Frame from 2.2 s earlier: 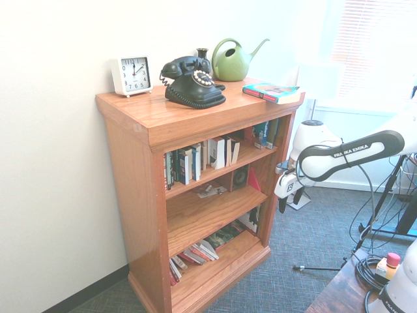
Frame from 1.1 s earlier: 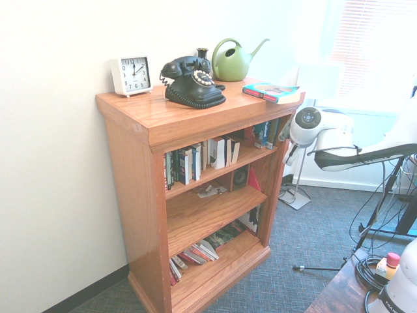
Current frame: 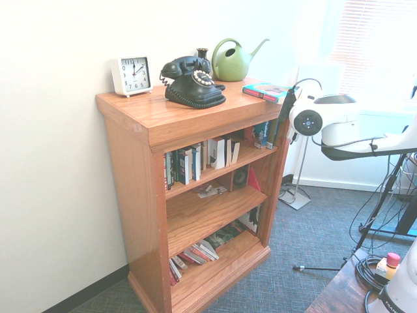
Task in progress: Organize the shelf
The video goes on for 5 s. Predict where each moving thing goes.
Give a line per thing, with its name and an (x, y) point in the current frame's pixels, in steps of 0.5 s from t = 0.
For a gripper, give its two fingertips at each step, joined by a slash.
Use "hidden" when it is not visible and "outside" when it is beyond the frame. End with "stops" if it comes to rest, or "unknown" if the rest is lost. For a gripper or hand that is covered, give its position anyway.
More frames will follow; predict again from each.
turquoise book with red spine: (272, 93) (272, 93) (272, 93) (272, 93) (272, 93) (270, 91) (275, 89) (291, 90) (301, 104) (307, 127) (301, 144)
robot gripper: (287, 122)/(291, 102) (282, 112)/(286, 93) (279, 110)/(283, 91) (276, 107)/(280, 89) (275, 103)/(277, 90) (273, 98)/(275, 91) (277, 95)/(278, 89) (291, 95)/(293, 89) (299, 108)/(302, 102) (305, 129)/(308, 124) (299, 145)/(303, 141)

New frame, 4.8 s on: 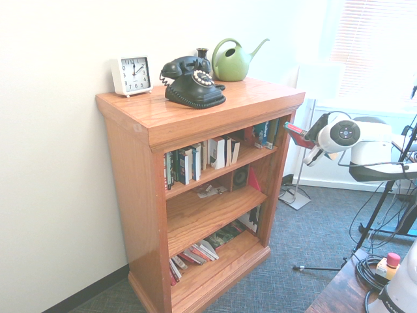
turquoise book with red spine: (310, 140) (287, 149) (271, 149) (255, 149) (246, 148) (242, 147) (243, 146) (247, 145) (249, 145) (244, 145) (244, 147)
robot gripper: (308, 142)/(311, 138) (286, 150)/(290, 145) (270, 149)/(274, 146) (255, 149)/(259, 146) (245, 148)/(250, 144) (241, 145)/(246, 142) (242, 143)/(247, 140) (246, 141)/(251, 138) (249, 140)/(253, 137) (244, 140)/(249, 138) (241, 142)/(253, 136)

